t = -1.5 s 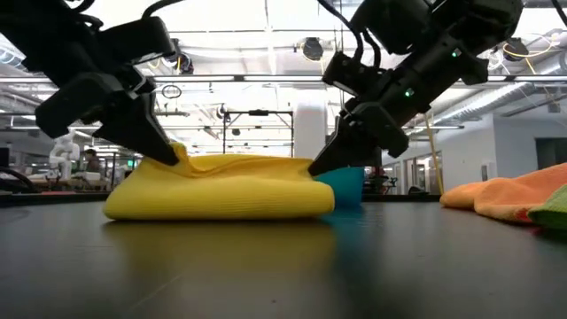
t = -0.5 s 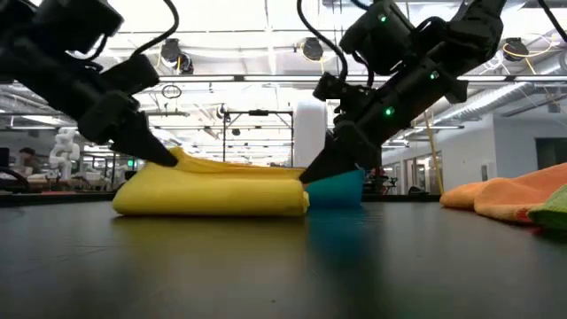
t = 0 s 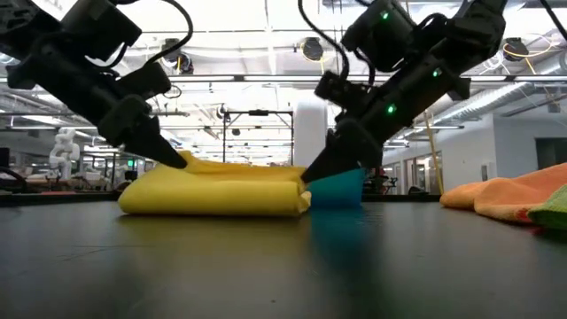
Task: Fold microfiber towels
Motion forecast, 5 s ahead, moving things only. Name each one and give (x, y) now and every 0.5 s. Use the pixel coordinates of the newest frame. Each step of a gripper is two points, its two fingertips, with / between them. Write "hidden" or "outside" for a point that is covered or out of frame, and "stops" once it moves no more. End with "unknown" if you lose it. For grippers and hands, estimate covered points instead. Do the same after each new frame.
yellow microfiber towel: (215, 189) (224, 192) (234, 196) (240, 198) (241, 199) (241, 199) (241, 199) (241, 199) (241, 199) (243, 198) (247, 196)
left gripper: (183, 167)/(186, 163) (191, 170)/(194, 167) (198, 174)/(201, 171) (204, 164)/(207, 160) (208, 133)/(210, 129) (245, 145)/(248, 139) (283, 186)/(284, 164) (290, 212)/(289, 181) (287, 210)/(285, 186) (287, 202)/(285, 186) (290, 195)/(288, 182)
right gripper: (304, 182)/(301, 177) (309, 184)/(307, 180) (315, 186)/(312, 182) (317, 176)/(314, 172) (314, 147)/(311, 142) (319, 147)/(316, 143) (330, 142)/(326, 137) (335, 143)/(329, 137) (338, 159)/(327, 152) (331, 174)/(324, 162) (318, 181)/(320, 162)

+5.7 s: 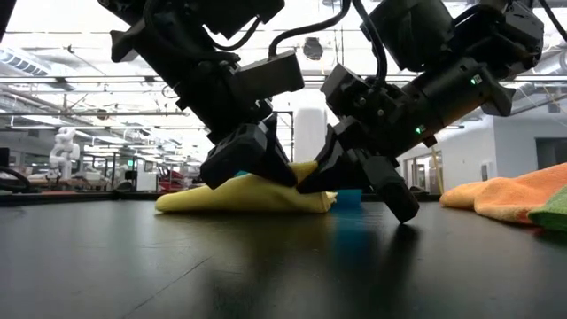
yellow microfiber towel: (252, 192) (255, 192) (257, 191) (259, 189) (275, 151) (282, 118) (288, 113) (288, 121) (287, 126) (288, 132) (289, 138)
left gripper: (293, 184)/(293, 176) (240, 200)/(244, 183) (194, 211)/(201, 188) (183, 207)/(186, 196) (211, 118)/(213, 112) (230, 84)/(232, 79) (242, 81)/(244, 77) (243, 91)/(245, 88) (242, 99)/(244, 95) (243, 108)/(245, 104) (244, 116)/(246, 113)
right gripper: (299, 191)/(315, 163) (302, 189)/(317, 165) (304, 185)/(317, 164) (304, 181)/(315, 164) (308, 106)/(314, 98) (320, 87)/(322, 81) (324, 88)/(326, 84) (323, 97)/(324, 92) (322, 102)/(324, 98) (322, 109)/(324, 105) (322, 115)/(324, 112)

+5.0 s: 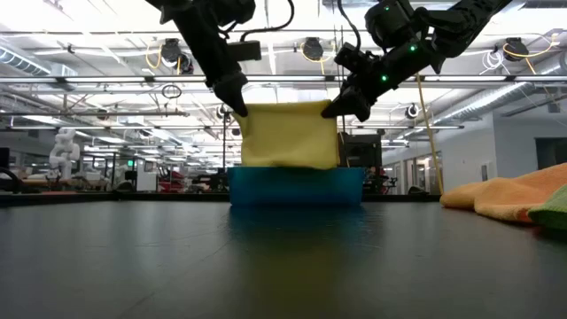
yellow microfiber towel: (289, 138) (288, 141) (288, 147) (291, 157) (292, 165) (292, 172) (291, 173) (292, 184) stops
left gripper: (244, 116)/(246, 113) (243, 112)/(246, 109) (243, 116)/(246, 113) (246, 132)/(249, 129) (250, 144)/(253, 141) (253, 155)/(256, 152) (252, 158)/(254, 154) (248, 160)/(252, 156) (254, 109)/(257, 105) (261, 98)/(264, 91) (260, 82)/(262, 71)
right gripper: (322, 115)/(324, 112) (322, 119)/(324, 115) (324, 124)/(326, 119) (327, 133)/(328, 128) (325, 143)/(327, 139) (324, 159)/(326, 155) (322, 160)/(324, 157) (326, 164)/(324, 159) (337, 123)/(335, 120) (405, 144)/(403, 140) (470, 140)/(458, 112)

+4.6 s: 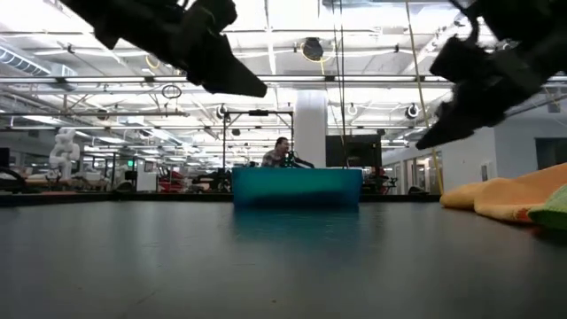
orange microfiber towel: (514, 194) (514, 194) (514, 194) (511, 190) (471, 170) (425, 159) (392, 160) (365, 161) (366, 161) (365, 157) (358, 137)
left gripper: (262, 96)/(266, 88) (260, 78)/(261, 67) (263, 67)/(265, 54) (263, 67)/(265, 54) (266, 64)/(269, 50) (281, 89)/(283, 77) (301, 135)/(304, 125) (317, 172)/(320, 165) (317, 174)/(320, 168) (317, 176)/(321, 171) outside
right gripper: (419, 148)/(416, 144) (483, 138)/(469, 105) (539, 199)/(502, 137) (495, 182)/(480, 160) (412, 116)/(408, 111) (361, 74)/(359, 69) (348, 69)/(346, 65) (338, 65)/(337, 61) (338, 65)/(337, 61) (338, 65)/(337, 60) outside

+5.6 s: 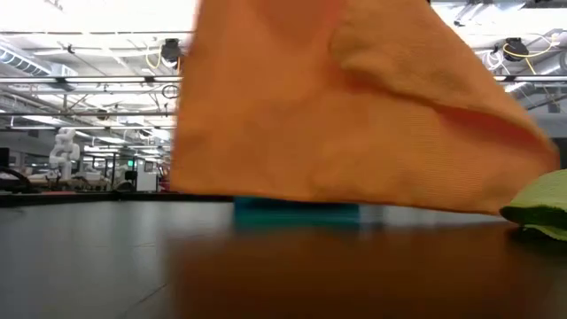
orange microfiber towel: (350, 113) (335, 143) (321, 173) (312, 191) (314, 191) (315, 191) (315, 191) (315, 188) (311, 174) (293, 142) (291, 113)
left gripper: outside outside outside (230, 116)/(235, 111) (230, 116)/(234, 111) (230, 116)/(234, 111) (229, 116)/(234, 111) (226, 112)/(231, 106) (210, 89)/(215, 84) (180, 36)/(184, 34) (153, 0)/(158, 0)
right gripper: outside outside outside (355, 161)/(354, 153) (363, 173)/(359, 165) (371, 186)/(364, 176) (380, 196)/(373, 185) (387, 190)/(382, 178) (370, 128)/(368, 122) (381, 49)/(379, 47) outside

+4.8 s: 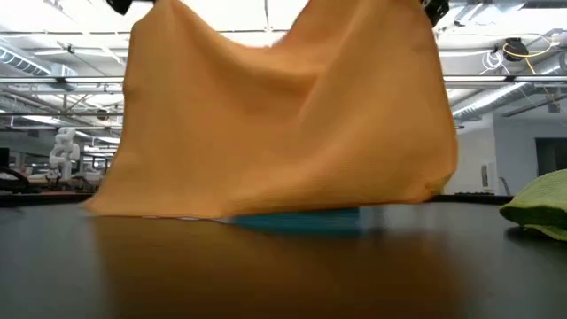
orange microfiber towel: (280, 120) (291, 143) (283, 181) (278, 194) (279, 196) (280, 198) (280, 198) (280, 198) (278, 195) (276, 184) (273, 157)
left gripper: (159, 0)/(164, 0) (158, 53)/(162, 51) (175, 119)/(178, 115) (186, 144)/(190, 139) (191, 150)/(195, 145) (194, 153)/(198, 149) (194, 153)/(198, 149) (193, 153)/(197, 149) (193, 146)/(197, 141) (190, 114)/(194, 110) (182, 42)/(186, 37)
right gripper: (392, 0)/(389, 0) (385, 82)/(384, 78) (398, 137)/(396, 133) (403, 176)/(400, 172) (397, 180)/(394, 177) (394, 185)/(390, 182) (395, 190)/(390, 187) (396, 195)/(391, 191) (394, 191)/(391, 187) (389, 154)/(386, 150) (378, 57)/(376, 52)

